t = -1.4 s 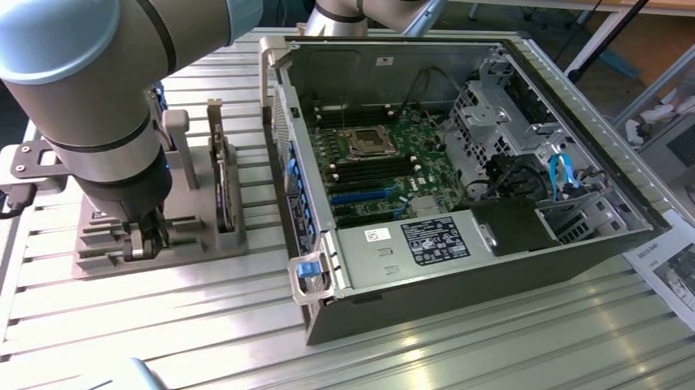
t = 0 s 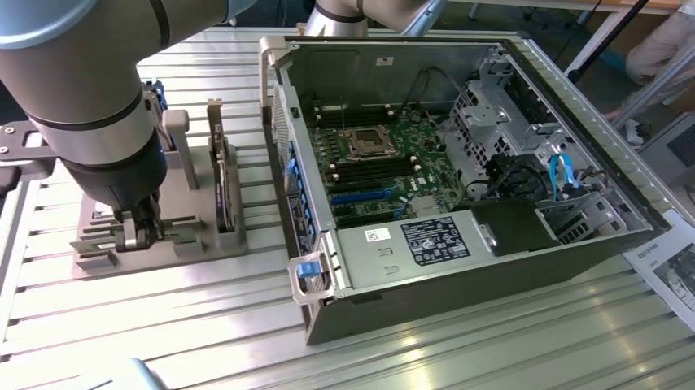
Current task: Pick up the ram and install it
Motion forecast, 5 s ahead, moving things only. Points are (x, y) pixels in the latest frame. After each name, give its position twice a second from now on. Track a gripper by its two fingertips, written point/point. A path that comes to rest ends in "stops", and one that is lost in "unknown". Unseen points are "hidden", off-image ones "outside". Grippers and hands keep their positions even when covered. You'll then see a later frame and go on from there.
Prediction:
green RAM stick: (134, 236) (129, 232) (125, 227) (120, 223) (114, 215) (107, 205) (100, 196) (93, 186) (86, 175) (78, 163) (72, 153)
gripper: (128, 241)/(128, 242) (125, 234)/(124, 235) (121, 227)/(121, 229) (117, 220)/(117, 221) (113, 211)/(112, 212) (108, 202)/(108, 203) (101, 189)/(101, 190) (95, 177)/(95, 178) (89, 166)/(88, 167) (82, 151)/(81, 153) (75, 138)/(74, 140)

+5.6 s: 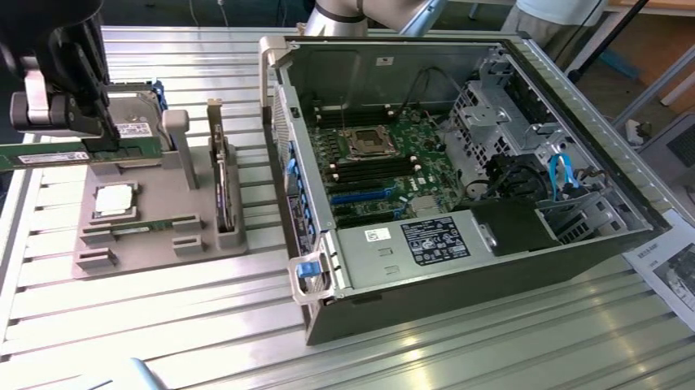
green RAM stick: (72, 153) (81, 152) (97, 151) (112, 150) (126, 148) (133, 148) (142, 148) (150, 147) (164, 146) (174, 146) (188, 145)
gripper: (75, 138)/(74, 139) (82, 139)/(81, 140) (94, 140)/(93, 141) (106, 140)/(106, 142) (117, 141)/(116, 142) (124, 142)/(123, 143) (132, 142)/(131, 143) (139, 143)/(138, 144) (148, 143)/(147, 144) (156, 144)/(155, 145) (168, 145)/(167, 146)

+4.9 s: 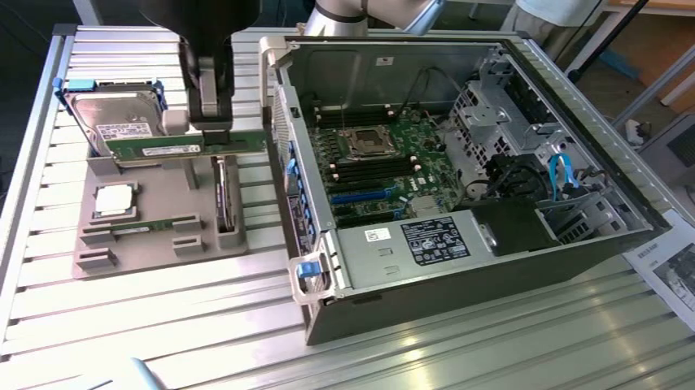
green RAM stick: (186, 145) (195, 145) (206, 144) (217, 144) (230, 144) (241, 143) (254, 143) (265, 143) (277, 142) (288, 141) (296, 141)
gripper: (165, 145)/(164, 146) (174, 146)/(174, 147) (184, 147)/(183, 148) (193, 148)/(192, 149) (203, 148)/(202, 150) (214, 149)/(213, 150) (227, 150)/(226, 151) (238, 151)/(237, 152) (249, 152)/(248, 153) (256, 153)/(256, 154) (265, 154)/(265, 155)

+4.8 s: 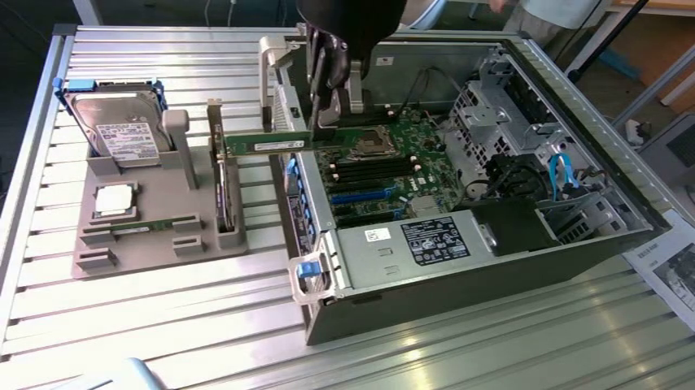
green RAM stick: (292, 141) (302, 141) (312, 141) (323, 140) (331, 140) (338, 140) (347, 139) (356, 139) (363, 139) (373, 140) (384, 141)
gripper: (262, 153)/(262, 155) (270, 154)/(270, 155) (277, 155)/(277, 156) (288, 156)/(288, 157) (296, 157)/(296, 158) (305, 157)/(304, 159) (314, 158)/(314, 159) (321, 159)/(321, 160) (328, 160)/(328, 161) (339, 162)/(339, 163) (351, 163)/(351, 165)

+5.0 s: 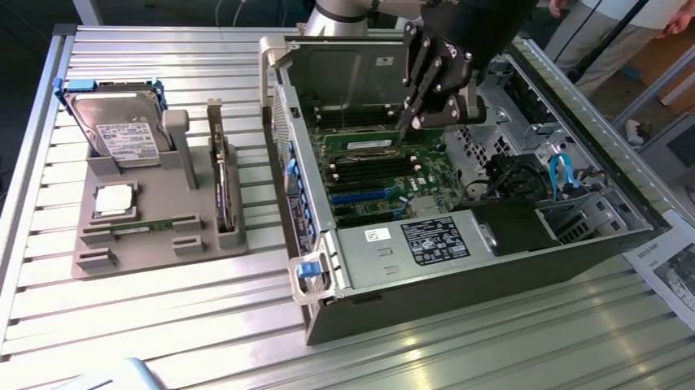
green RAM stick: (384, 141) (390, 141) (392, 141) (394, 141) (397, 141) (397, 141) (397, 140) (398, 139) (400, 137) stops
gripper: (351, 163)/(351, 165) (359, 164)/(359, 166) (362, 165)/(362, 166) (363, 165)/(363, 166) (367, 165)/(367, 166) (368, 165)/(368, 166) (368, 165)/(368, 166) (368, 164)/(368, 165) (368, 160)/(368, 161) (374, 160)/(374, 161) (380, 160)/(380, 162)

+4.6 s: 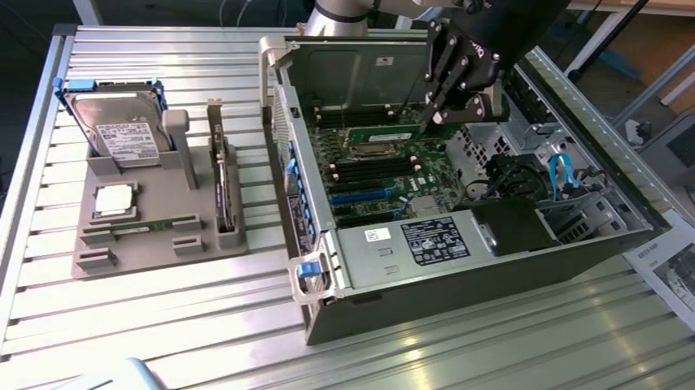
green RAM stick: (403, 134) (402, 131) (400, 128) (399, 124) (398, 122) (396, 120) (394, 118) (392, 113) (390, 107) (387, 101) (385, 96)
gripper: (378, 160)/(378, 161) (380, 160)/(380, 161) (379, 156)/(379, 157) (379, 154)/(379, 155) (379, 152)/(379, 153) (379, 151)/(379, 152) (379, 150)/(379, 151) (379, 146)/(379, 147) (378, 139)/(378, 140) (377, 133)/(377, 134) (377, 126)/(377, 127)

